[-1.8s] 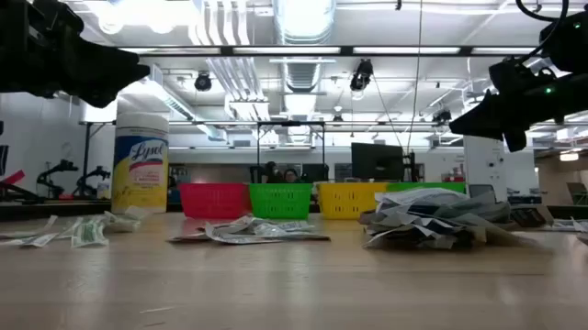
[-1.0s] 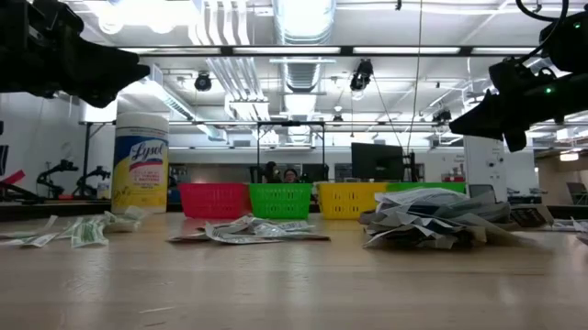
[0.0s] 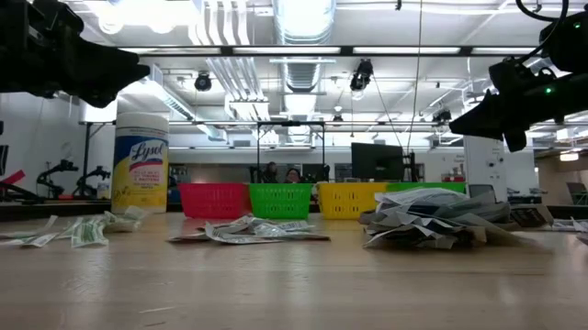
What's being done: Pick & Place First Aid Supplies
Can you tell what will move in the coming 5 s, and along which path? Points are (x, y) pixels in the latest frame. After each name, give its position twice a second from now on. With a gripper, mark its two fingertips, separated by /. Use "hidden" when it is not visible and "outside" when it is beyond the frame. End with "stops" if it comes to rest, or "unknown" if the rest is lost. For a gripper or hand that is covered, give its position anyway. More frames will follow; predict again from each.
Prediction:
robot's right gripper: (449, 128)/(451, 132) (449, 129)/(451, 131) (449, 128)/(451, 131) (448, 124)/(450, 130) (455, 62)/(455, 68) (502, 95)/(505, 100) (535, 140)/(540, 144) (550, 147)/(557, 150) (547, 146)/(569, 151) (548, 151)/(573, 155) (549, 175)/(581, 172)

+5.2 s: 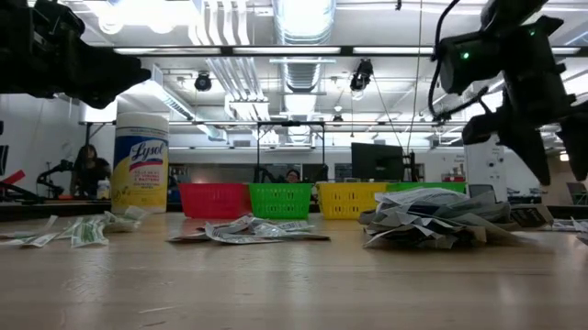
robot's right gripper: (550, 187)/(582, 182) (556, 218)/(586, 214) (552, 217)/(574, 214) (583, 210)/outside (577, 212)/outside (586, 221)/outside outside (574, 228)/(579, 226) (575, 227)/(579, 226) (564, 218)/(564, 218) (561, 218)/(561, 218)

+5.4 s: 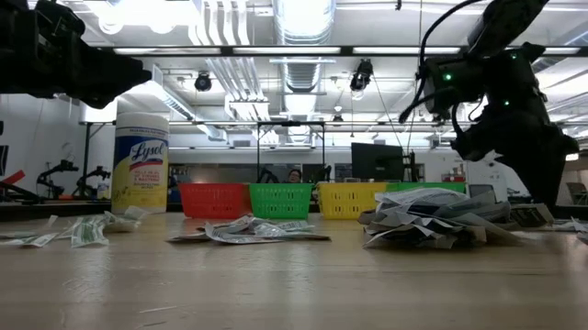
white square packet: (562, 225) (562, 225) (562, 226) (562, 226) (562, 226) (562, 226) (554, 217) (534, 193) (518, 174) hidden hidden
robot's right gripper: (547, 209)/(549, 209) (562, 207)/(571, 206) (566, 217)/(575, 213) (570, 230)/(578, 225) (563, 227)/(568, 224) (564, 226)/(566, 225) (562, 222)/(562, 222) (557, 192)/(557, 192) (507, 138)/(507, 138) (451, 89)/(451, 89) (422, 100)/(422, 100)

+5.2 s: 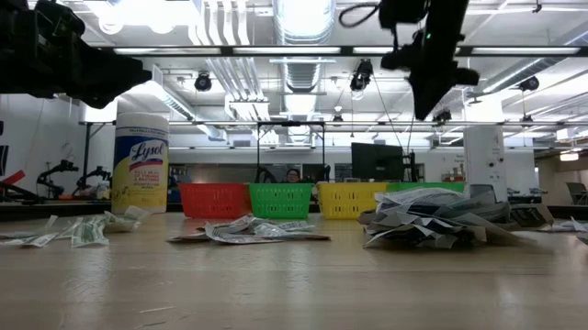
robot's right gripper: (419, 121)/(419, 121) (442, 131)/(442, 131) (477, 159)/(482, 158) (454, 179)/(477, 179) (441, 176)/(464, 179) (449, 181)/(470, 186) (453, 197)/(470, 203) (465, 219)/(482, 223) (507, 204)/(530, 204) (501, 203)/(530, 200) (507, 215)/(535, 212)

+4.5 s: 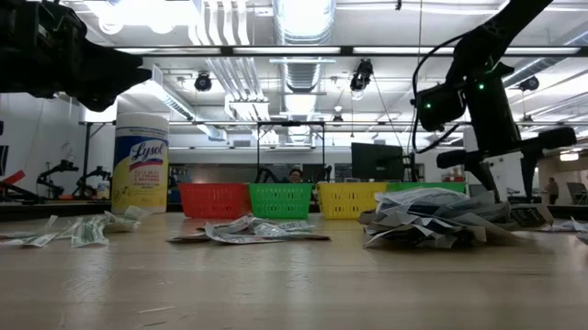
small black-striped packet: hidden hidden hidden hidden hidden hidden hidden hidden hidden (430, 137) (398, 94)
robot's right gripper: (501, 203)/(530, 200) (507, 215)/(535, 212) (512, 225)/(540, 221) (506, 213)/(535, 210) (522, 218)/(552, 215) (526, 224)/(555, 223) (532, 224)/(542, 224) (538, 223)/(538, 223) (507, 197)/(507, 197) (429, 146)/(429, 146) (392, 105)/(392, 105)

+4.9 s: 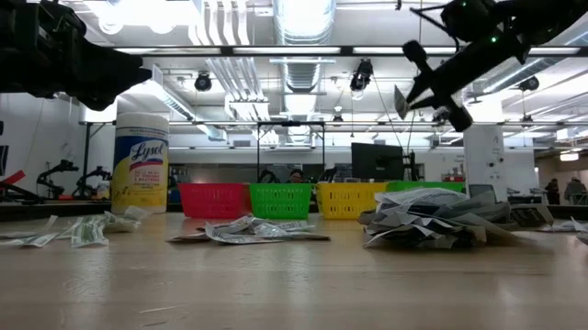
small black-striped packet: (401, 103) (388, 61) (383, 37) (385, 48) (394, 88) (408, 113) (417, 111) (416, 104) (408, 122) (401, 132) (414, 148)
robot's right gripper: (397, 113)/(397, 113) (378, 74)/(378, 74) (373, 40)/(373, 40) (373, 57)/(373, 57) (382, 98)/(382, 98) (401, 127)/(401, 127) (408, 121)/(408, 121) (415, 104)/(415, 104) (404, 132)/(404, 132) (398, 141)/(398, 141) (413, 156)/(413, 156)

